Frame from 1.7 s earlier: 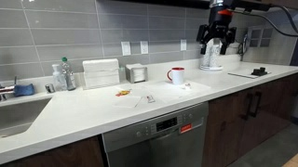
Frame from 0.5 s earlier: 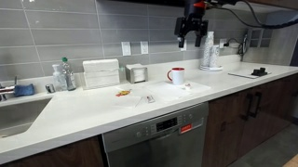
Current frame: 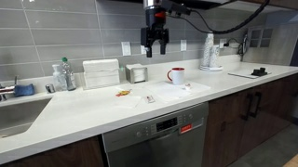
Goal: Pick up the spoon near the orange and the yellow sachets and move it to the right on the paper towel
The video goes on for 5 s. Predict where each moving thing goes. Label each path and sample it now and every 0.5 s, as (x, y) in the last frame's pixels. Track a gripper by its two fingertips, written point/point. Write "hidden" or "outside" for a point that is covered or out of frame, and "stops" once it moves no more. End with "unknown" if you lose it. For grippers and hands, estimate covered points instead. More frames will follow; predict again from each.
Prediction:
gripper: (163, 54)/(151, 57) (153, 58)/(143, 64) (153, 57)/(142, 62) (146, 59)/(134, 62) (136, 69)/(124, 72) (130, 78)/(119, 82) (130, 79)/(118, 82) (129, 81)/(118, 84) (127, 84)/(116, 88) (124, 87)/(118, 90) (122, 88)/(119, 89)

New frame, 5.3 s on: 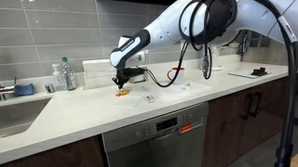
white plastic spoon: (123, 90) (123, 89) (123, 85) (132, 83) (141, 80) (160, 79) (167, 81) (171, 84) (174, 87) stops
gripper: (121, 88)/(120, 88) (121, 88)/(120, 88) (120, 82)/(119, 83) (129, 81)/(128, 82) (137, 77)/(136, 77) (157, 75)/(156, 75) (167, 76)/(166, 77) (170, 78)/(169, 79) (170, 83)/(169, 83) (165, 81)/(158, 82) (157, 78)/(144, 79)

